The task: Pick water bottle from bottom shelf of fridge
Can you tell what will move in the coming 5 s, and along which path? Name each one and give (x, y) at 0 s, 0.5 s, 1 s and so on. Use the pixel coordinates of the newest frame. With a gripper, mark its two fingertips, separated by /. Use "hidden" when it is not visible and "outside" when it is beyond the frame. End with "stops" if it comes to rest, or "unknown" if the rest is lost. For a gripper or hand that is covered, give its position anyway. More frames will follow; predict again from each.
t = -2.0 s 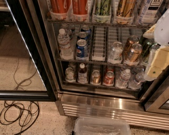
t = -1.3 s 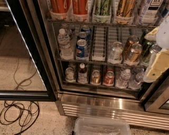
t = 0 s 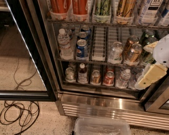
robot gripper: (137, 87)/(144, 48) (128, 97)/(142, 64) (120, 100)/(141, 73) (116, 98)/(141, 77) (115, 98)/(141, 78) (115, 97)/(144, 86) (115, 96)/(146, 90) (116, 94)/(147, 88) (116, 92)/(147, 88) (115, 90)/(146, 87) (115, 89)/(145, 87)

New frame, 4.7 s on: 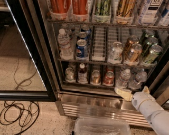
robot gripper: (115, 89)/(146, 87) (115, 89)/(144, 87) (115, 88)/(141, 87) (116, 88)/(138, 87) (117, 87)/(134, 87) (118, 87)/(135, 87) (118, 86)/(137, 87) (120, 85)/(138, 86) (122, 83)/(140, 85) (124, 83)/(142, 86) (125, 83)/(144, 86)

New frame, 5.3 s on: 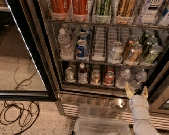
robot gripper: (126, 83)/(145, 87) (126, 82)/(145, 86) (127, 81)/(144, 85) (128, 79)/(145, 83) (130, 77)/(146, 81) (131, 76)/(146, 80) (131, 75)/(146, 79) (133, 75)/(146, 79) (135, 75)/(146, 79) (136, 75)/(147, 80) (136, 76)/(147, 81)

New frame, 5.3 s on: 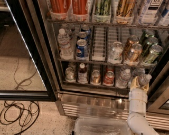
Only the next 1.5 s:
clear plastic water bottle: (140, 82) (140, 83) (141, 84) (142, 85)
robot gripper: (137, 77)/(147, 82) (136, 78)/(148, 83) (137, 80)/(149, 85) (138, 81)/(150, 86)

